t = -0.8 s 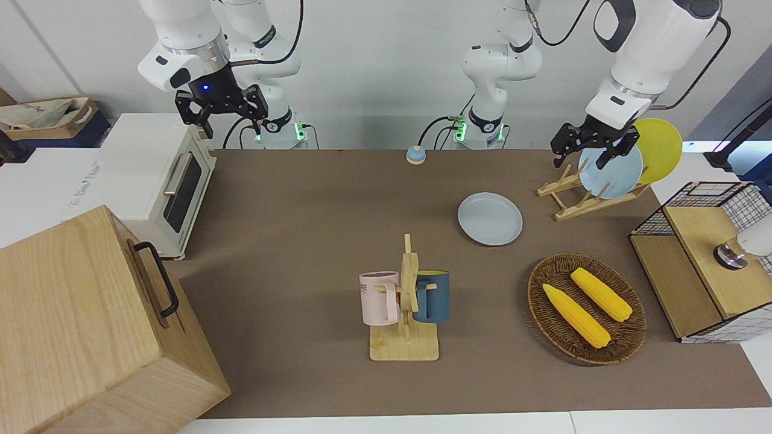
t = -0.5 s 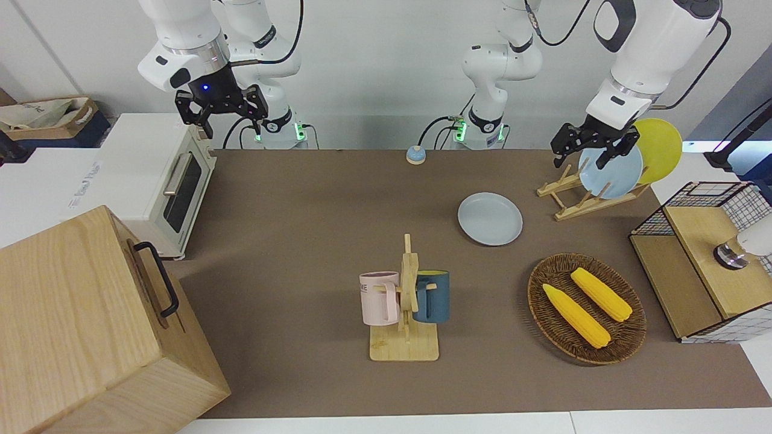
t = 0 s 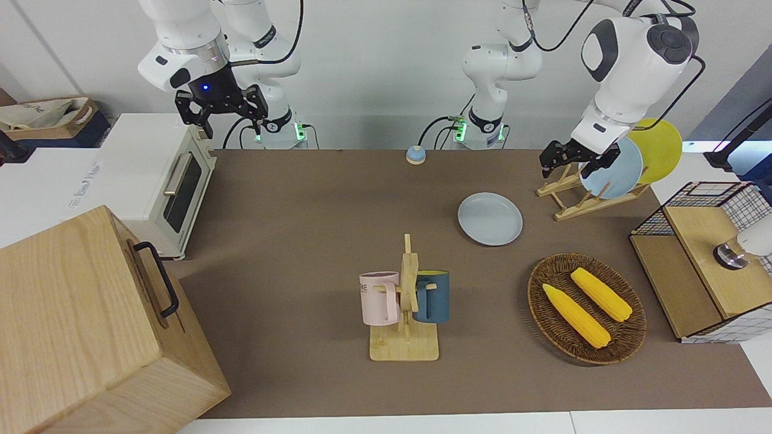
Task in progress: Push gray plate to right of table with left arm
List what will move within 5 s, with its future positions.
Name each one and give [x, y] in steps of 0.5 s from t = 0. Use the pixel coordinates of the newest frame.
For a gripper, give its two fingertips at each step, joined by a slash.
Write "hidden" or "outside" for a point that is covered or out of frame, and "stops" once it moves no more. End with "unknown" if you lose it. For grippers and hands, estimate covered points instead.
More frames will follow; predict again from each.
gray plate: [490, 218] [490, 218] [490, 218] [490, 218] [490, 218] [490, 218] [489, 217] [487, 217] [458, 217] [444, 218] [414, 219]
robot's left gripper: [546, 174]/[583, 175] [533, 187]/[566, 187] [519, 197]/[550, 197] [510, 206]/[540, 206] [506, 211]/[534, 211] [508, 215]/[528, 215] [516, 217]/[517, 217] [508, 217]/[509, 217] [484, 217]/[485, 217] [455, 219]/[457, 219] [425, 219]/[426, 218]

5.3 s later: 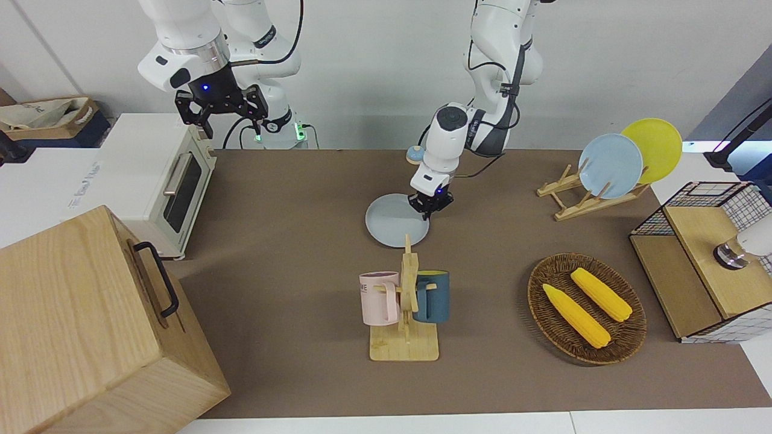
gray plate: [397, 219] [353, 220] [327, 219] [321, 218] stops
robot's left gripper: [408, 218]/[409, 218] [380, 218]/[381, 218] [355, 216]/[356, 216] [345, 213]/[346, 213] [336, 215]/[352, 213] [343, 215]/[370, 210] [371, 216]/[401, 211] [414, 206]/[446, 202] [470, 188]/[504, 187] [498, 171]/[534, 173] [530, 155]/[568, 159]

